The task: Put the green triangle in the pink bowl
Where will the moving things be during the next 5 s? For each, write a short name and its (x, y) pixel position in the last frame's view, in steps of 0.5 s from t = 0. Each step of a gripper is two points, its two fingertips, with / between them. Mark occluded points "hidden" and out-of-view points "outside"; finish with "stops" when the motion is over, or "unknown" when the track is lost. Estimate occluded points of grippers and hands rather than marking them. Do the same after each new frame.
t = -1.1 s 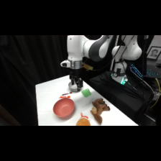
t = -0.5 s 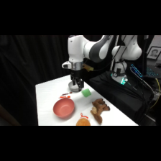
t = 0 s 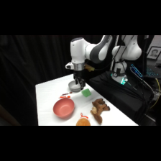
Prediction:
green foam block: (86, 93) (86, 93) (86, 93) (86, 93) (86, 93) (86, 93) (86, 93) (86, 93) (86, 93) (84, 91) (81, 88)
black robot gripper: (76, 84)/(82, 89) (79, 83)/(84, 88) (81, 83)/(85, 88) (83, 84)/(87, 89) (84, 86)/(88, 91) (85, 88)/(88, 93) (84, 90)/(87, 94) (85, 92)/(86, 93) (85, 92)/(86, 93) (84, 90)/(84, 91) (81, 87)/(82, 88)

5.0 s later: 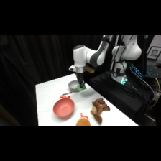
green foam block: (81, 88) (78, 86) (75, 87) (70, 89) (65, 92) (63, 96) (63, 101) (62, 105) (63, 109) (65, 110) (65, 110)
black robot gripper: (81, 87)/(82, 88) (77, 85)/(78, 86) (74, 86)/(75, 87) (69, 88)/(70, 90) (64, 91)/(65, 92) (62, 95)/(62, 96) (62, 100)/(63, 101) (61, 104)/(62, 106) (61, 106)/(62, 109) (61, 104)/(63, 109) (62, 100)/(64, 105)

